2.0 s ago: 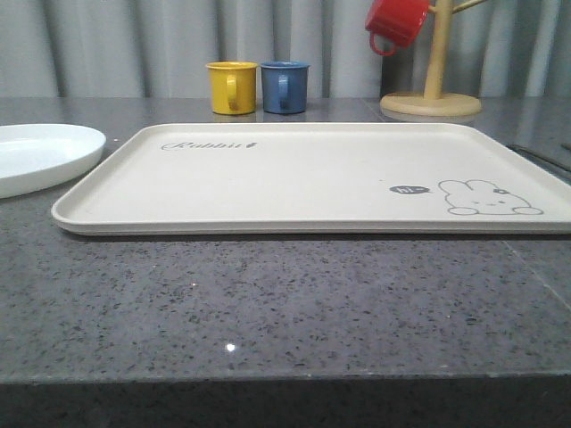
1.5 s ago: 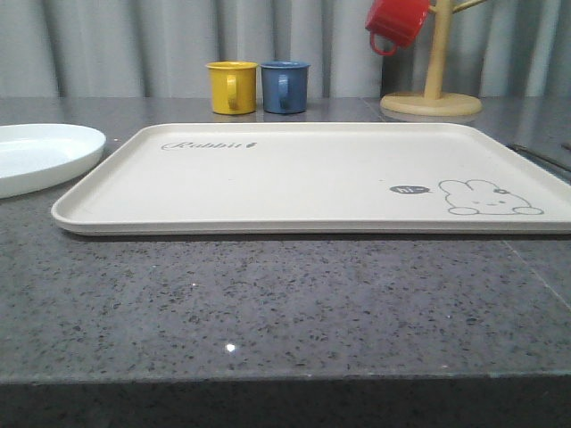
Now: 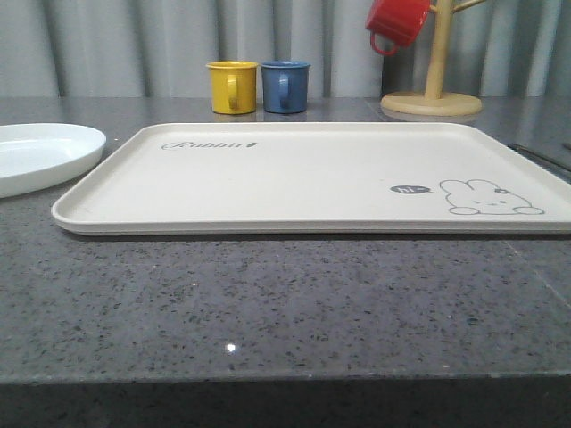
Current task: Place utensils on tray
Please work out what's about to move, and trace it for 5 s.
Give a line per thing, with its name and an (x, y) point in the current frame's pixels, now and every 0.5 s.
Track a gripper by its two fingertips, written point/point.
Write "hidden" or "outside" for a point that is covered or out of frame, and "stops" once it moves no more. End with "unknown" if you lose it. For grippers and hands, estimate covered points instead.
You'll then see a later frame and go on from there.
white plate: (7, 160) (7, 160) (7, 160) (7, 160) (11, 151) (32, 95) (163, 107) (216, 159) (219, 173) stops
robot's left gripper: outside outside outside outside outside outside (102, 82)/(103, 81) (142, 141)/(149, 138) (127, 57)/(159, 44) outside outside

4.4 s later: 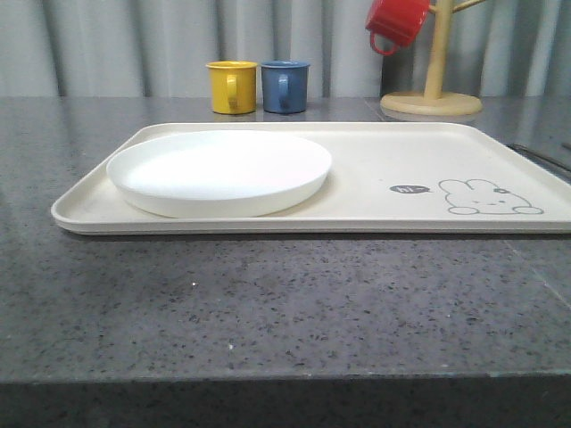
metal fork: (553, 164) (553, 164) (553, 164) (553, 164) (553, 164) (558, 156) (519, 101) (398, 114) (385, 152) (377, 174) (377, 174)
robot's right gripper: outside outside outside outside outside outside (552, 84)/(560, 83) (390, 111)/(398, 112) (374, 155)/(384, 156) (384, 117)/(424, 117) outside

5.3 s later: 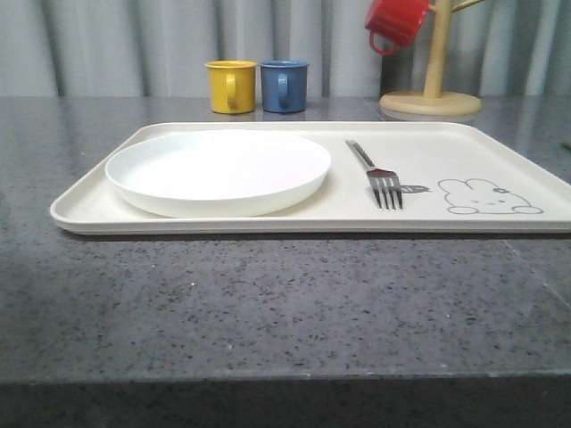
pair of metal chopsticks: (567, 147) (567, 147) (565, 146) (451, 125) (436, 177) stops
metal spoon: hidden hidden hidden hidden hidden hidden hidden hidden hidden (536, 137) (500, 177)
robot's right gripper: outside outside outside (468, 126)/(483, 129) (445, 166)/(475, 173) (538, 86)/outside outside outside outside (510, 127)/(518, 128) (478, 156)/(511, 163)

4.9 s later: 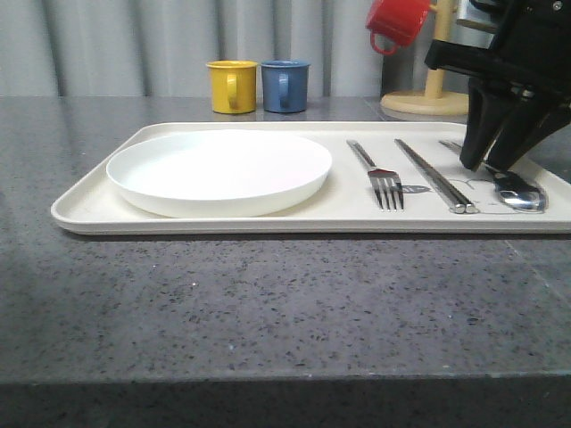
robot's right gripper: (483, 159)/(509, 165) (490, 78)/(526, 80) outside outside outside outside outside stops

